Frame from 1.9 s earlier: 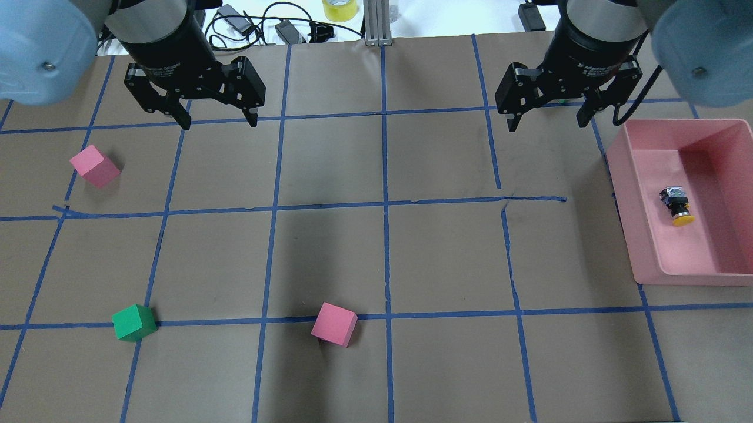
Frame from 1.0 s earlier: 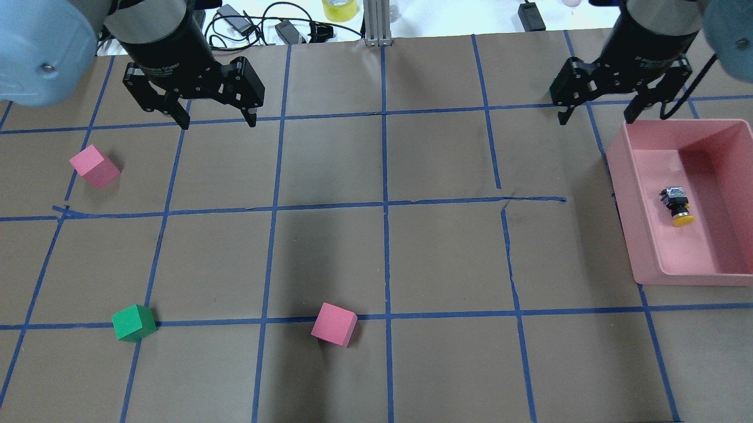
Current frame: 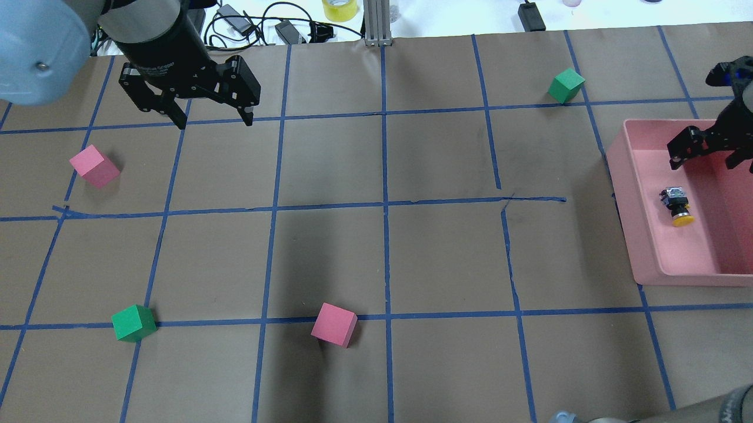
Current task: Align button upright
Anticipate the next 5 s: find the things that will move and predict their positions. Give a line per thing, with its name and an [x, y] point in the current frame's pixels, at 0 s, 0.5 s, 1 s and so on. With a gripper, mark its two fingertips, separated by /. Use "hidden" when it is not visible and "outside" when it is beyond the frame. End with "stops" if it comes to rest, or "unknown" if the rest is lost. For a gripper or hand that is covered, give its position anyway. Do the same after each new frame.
yellow-capped black push button: [676, 206] [676, 206] [676, 206] [676, 206] [676, 206] [677, 206] [678, 203] [673, 188] [657, 153] [591, 131] [484, 148]
robot's right gripper: [675, 163]/[727, 163] [666, 181]/[714, 182] [660, 188]/[706, 189] [658, 191]/[704, 192] [655, 195]/[699, 194] [655, 198]/[696, 197] [664, 202]/[683, 202] [676, 189]/[696, 187] [675, 146]/[697, 144] [580, 126]/[602, 123] [470, 144]/[491, 142]

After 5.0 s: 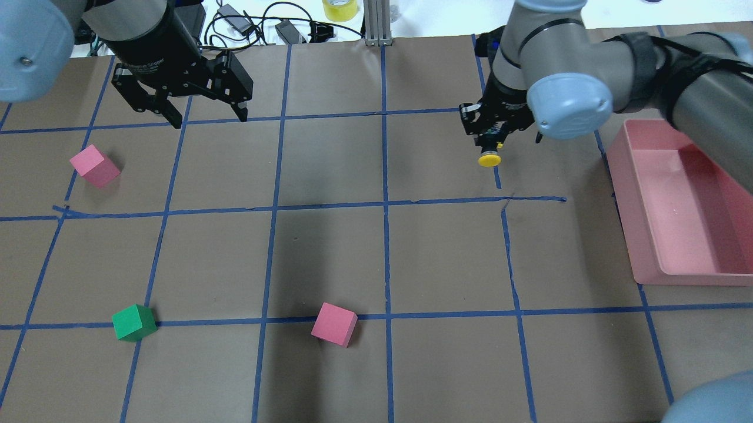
yellow-capped black push button: [489, 146] [406, 181] [377, 200] [378, 208] [379, 211] [380, 213] [380, 213] [380, 213] [380, 213] [380, 213] hidden
robot's left gripper: [182, 124]/[242, 117] [182, 124]/[242, 117] [182, 124]/[242, 118] [182, 125]/[242, 118] [185, 130]/[244, 122] [197, 146]/[255, 137] [230, 165]/[284, 157] [283, 191]/[331, 182] [327, 206]/[371, 196] [358, 213]/[399, 207] [361, 221]/[401, 219]
robot's right gripper: [477, 142]/[498, 140] [396, 176]/[415, 175] [368, 197]/[386, 195] [369, 205]/[387, 203] [371, 210]/[389, 207] [370, 197]/[407, 188] [457, 154]/[505, 148] [515, 125]/[574, 120] [529, 108]/[593, 103] [525, 113]/[590, 107] [525, 114]/[590, 108]

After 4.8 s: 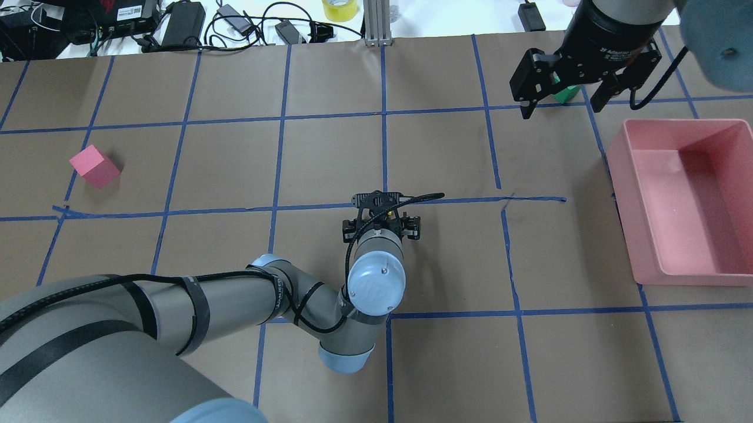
yellow-capped black push button: hidden hidden [379, 210] [377, 199] [376, 184] [381, 184] [388, 187] stops
robot's left gripper: [362, 217]/[403, 215] [360, 222]/[398, 221] [368, 218]/[386, 218] [368, 194]/[386, 194] [364, 185]/[383, 182] [382, 204]/[395, 191] [385, 197]/[394, 181] [389, 197]/[398, 179] [380, 193]/[394, 164] [343, 150]/[367, 112] [261, 127]/[310, 107]

